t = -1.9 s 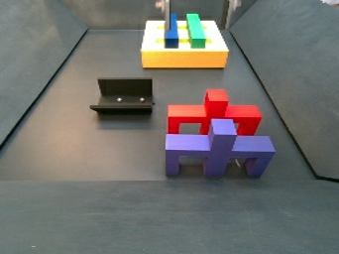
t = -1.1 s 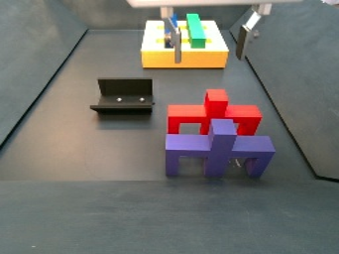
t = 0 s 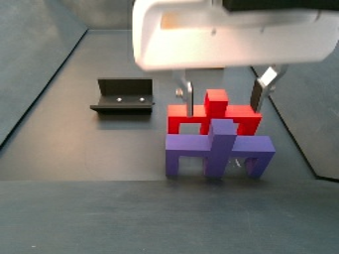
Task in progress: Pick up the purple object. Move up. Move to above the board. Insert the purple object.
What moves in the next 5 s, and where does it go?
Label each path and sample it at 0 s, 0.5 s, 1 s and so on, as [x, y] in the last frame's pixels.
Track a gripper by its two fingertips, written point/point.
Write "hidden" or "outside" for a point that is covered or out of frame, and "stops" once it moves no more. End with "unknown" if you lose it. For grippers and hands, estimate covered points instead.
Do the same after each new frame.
purple three-legged block: [219, 149] [219, 149] [219, 149] [224, 147] [225, 144] [223, 142] [220, 131] [238, 78] [234, 33] [225, 6] hidden
gripper: [189, 109]/[250, 106] [194, 130]/[251, 126] [196, 138]/[252, 134] [210, 135]/[235, 134] [209, 133]/[234, 131] [209, 133]/[234, 132] [203, 125]/[228, 124] [215, 71]/[247, 70] outside outside outside

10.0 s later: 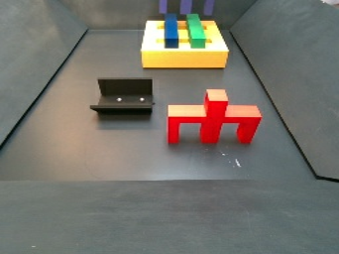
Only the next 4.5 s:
purple three-legged block: [186, 4] [185, 6] [184, 6] [183, 6] [182, 6] [182, 6] [183, 6] [184, 10] [182, 12] [183, 13]
gripper: outside outside outside outside outside outside outside outside [174, 1]/[186, 1] [177, 2]/[189, 2]

